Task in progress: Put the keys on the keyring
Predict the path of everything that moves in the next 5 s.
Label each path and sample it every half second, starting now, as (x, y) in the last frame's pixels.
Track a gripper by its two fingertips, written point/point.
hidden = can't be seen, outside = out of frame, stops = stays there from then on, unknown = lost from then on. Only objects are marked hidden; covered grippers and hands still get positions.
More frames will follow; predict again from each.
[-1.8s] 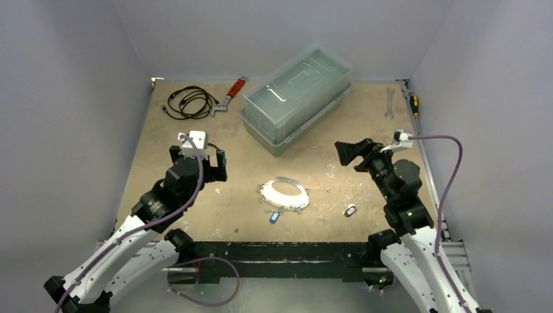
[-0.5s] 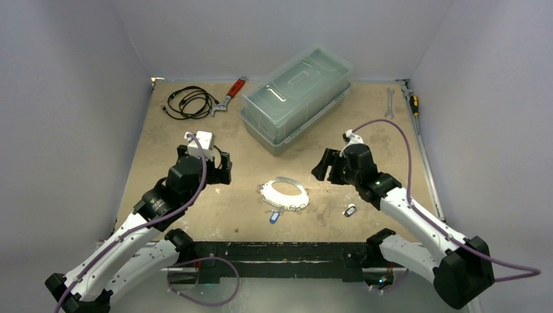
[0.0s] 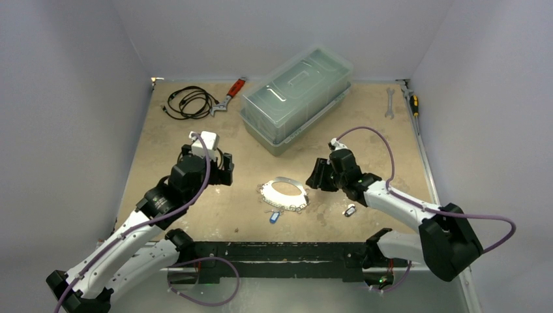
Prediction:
key with blue tag: (275, 216) (275, 216) (275, 216) (274, 216) (275, 217) hidden hidden hidden (294, 183) hidden hidden
robot's left gripper: (206, 158)/(232, 164) (207, 159)/(233, 165) (208, 159)/(233, 165) (208, 159)/(233, 165) (208, 159)/(233, 165) (216, 155)/(238, 165) (239, 163)/(253, 178) (252, 166)/(261, 179) (259, 163)/(263, 173) (276, 175)/(279, 184) (282, 173)/(285, 182)
robot's right gripper: (307, 181)/(317, 183) (306, 185)/(311, 186) (306, 187)/(309, 188) (308, 188)/(308, 188) (304, 180)/(304, 180) (298, 174)/(298, 174) (294, 173)/(294, 173) (295, 178)/(295, 178) (297, 171)/(297, 171) (291, 170)/(291, 170) (292, 169)/(292, 169)

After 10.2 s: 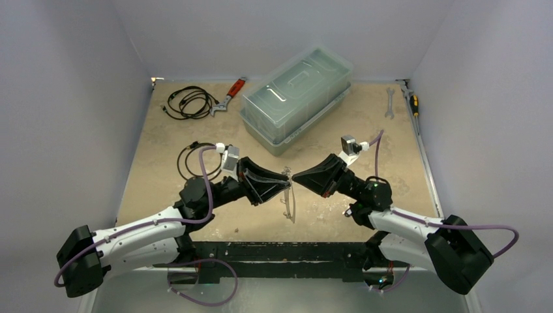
large metal keyring plate: (289, 195) (294, 199) (291, 196) (282, 196) (276, 202) (280, 203) (285, 204) (286, 201) (285, 196) (280, 197) (269, 209)
key with blue tag: (286, 191) (295, 192) (286, 188) (276, 190) (270, 195) (277, 196) (284, 197) (287, 195) (289, 191) (286, 192) (278, 200)
robot's left gripper: (289, 177)/(290, 182) (292, 179)/(292, 180) (286, 177)/(287, 178) (285, 177)/(285, 178) (280, 186)/(280, 187) (282, 186)/(282, 187) (285, 186)/(285, 187) (286, 185)/(286, 186) (273, 176)/(279, 191) (263, 183)/(267, 201) (263, 200)/(264, 213)
robot's right gripper: (293, 176)/(293, 176) (293, 175)/(293, 175) (298, 183)/(293, 174) (302, 184)/(301, 167) (294, 192)/(294, 178) (288, 195)/(287, 184) (286, 193)/(285, 185) (285, 188)/(285, 188) (286, 187)/(286, 187) (281, 184)/(281, 184) (270, 199)/(270, 199)

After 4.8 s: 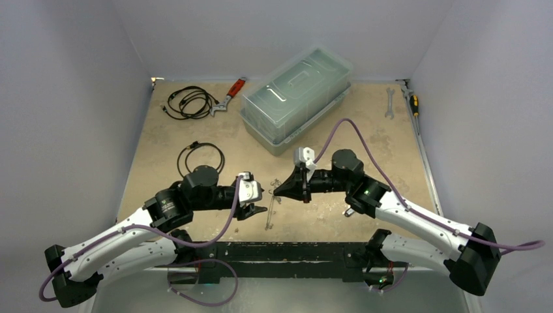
large metal keyring plate: (272, 205) (265, 214) (266, 217) (266, 217) (267, 219) (268, 220) (270, 221) (270, 221) (271, 216) (272, 210) (271, 207)
key with blue tag: (278, 200) hidden hidden hidden (268, 214) (272, 214) hidden hidden hidden (272, 202) (269, 199)
robot's left gripper: (265, 192)/(267, 208) (265, 201)/(265, 212) (267, 202)/(267, 212) (261, 200)/(261, 211) (264, 206)/(264, 213) (267, 210)/(267, 214) (267, 210)/(267, 214) (267, 211)/(267, 213) (267, 204)/(267, 206) (269, 200)/(269, 202) (268, 197)/(268, 198)
robot's right gripper: (274, 191)/(274, 191) (267, 203)/(267, 203) (268, 205)/(268, 205) (268, 206)/(268, 206) (267, 206)/(267, 206) (266, 208)/(266, 208) (266, 209)/(266, 209) (266, 209)/(266, 209) (269, 205)/(272, 184) (286, 171)/(302, 156) (304, 174)/(326, 178)

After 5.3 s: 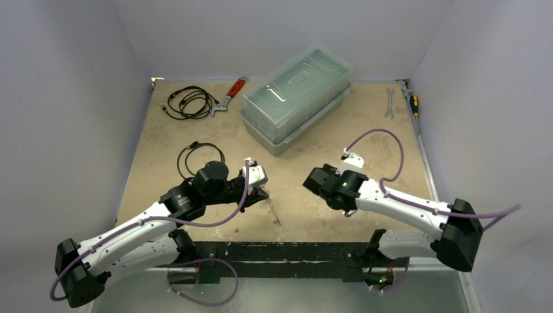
key with black tag: (350, 210) (350, 210) (347, 208) (340, 203) (331, 198) (331, 198) (331, 198) (331, 198) (331, 198) (330, 197) (318, 191)
robot's right gripper: (325, 186)/(348, 195) (348, 190)/(362, 201) (347, 199)/(358, 209) (332, 188)/(341, 197) (326, 166)/(338, 173) (331, 182)/(339, 186) (329, 188)/(335, 192) (329, 188)/(333, 190) (330, 189)/(332, 190) (330, 189)/(330, 189) (319, 184)/(319, 184)

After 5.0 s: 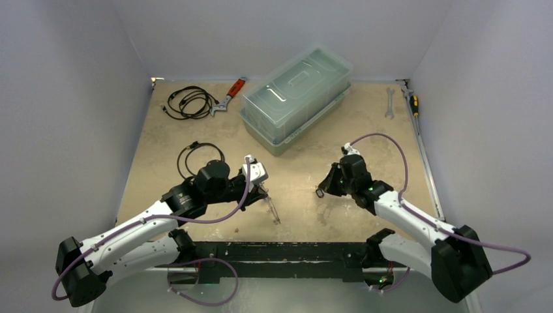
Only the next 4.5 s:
key with black tag: (320, 192) (306, 184) (299, 184) (291, 186) (290, 188) (288, 195) (281, 199) (273, 200) (271, 198) (270, 196)
robot's right gripper: (320, 185)/(320, 185) (309, 178)/(309, 178) (295, 182)/(295, 182) (292, 181)/(292, 181) (292, 183)/(292, 183) (291, 187)/(291, 187) (282, 194)/(282, 194) (274, 198)/(274, 198) (272, 193)/(272, 193) (270, 192)/(270, 192)

